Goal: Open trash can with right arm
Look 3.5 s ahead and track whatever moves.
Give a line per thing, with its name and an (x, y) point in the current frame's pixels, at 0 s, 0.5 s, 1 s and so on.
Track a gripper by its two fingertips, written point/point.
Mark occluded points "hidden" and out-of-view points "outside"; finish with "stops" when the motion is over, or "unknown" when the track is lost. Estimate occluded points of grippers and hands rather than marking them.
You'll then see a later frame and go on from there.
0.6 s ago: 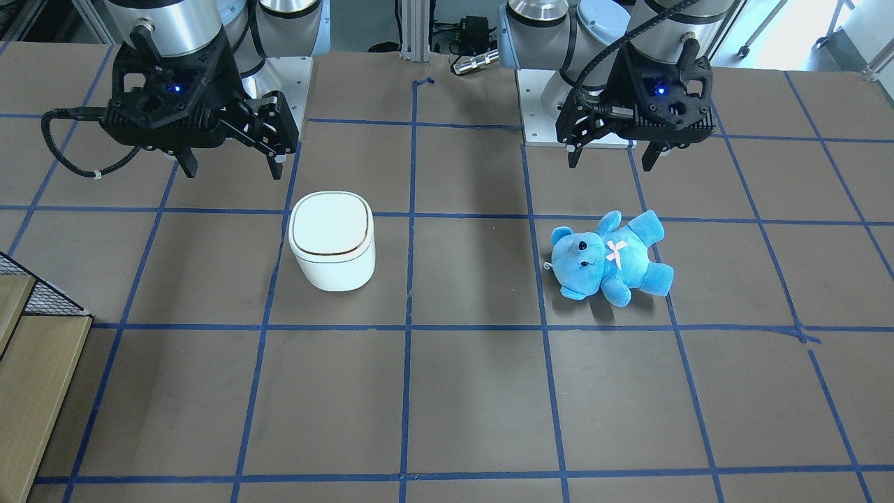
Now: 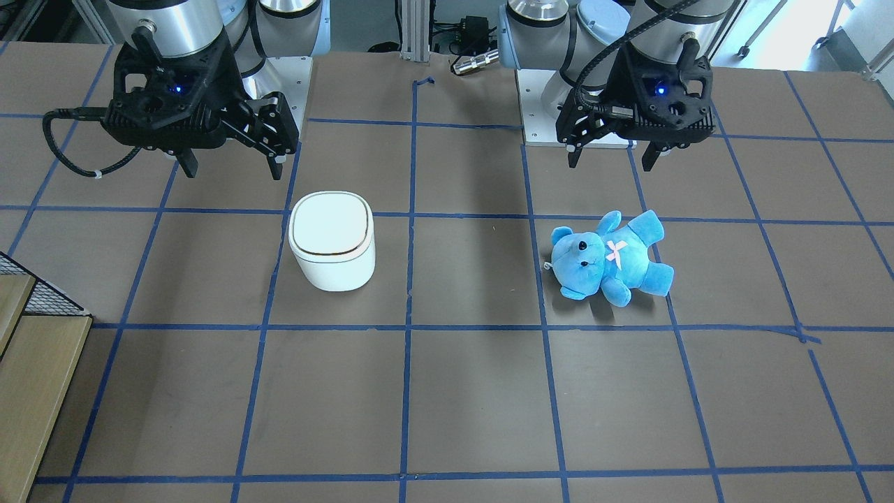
robot's right gripper: (274, 174)/(196, 171) (282, 177)/(206, 174) (285, 187)/(248, 186) (299, 215)/(299, 215) (309, 226)/(309, 226) (310, 227)/(310, 227) (312, 197)/(276, 196) (307, 162)/(233, 161)

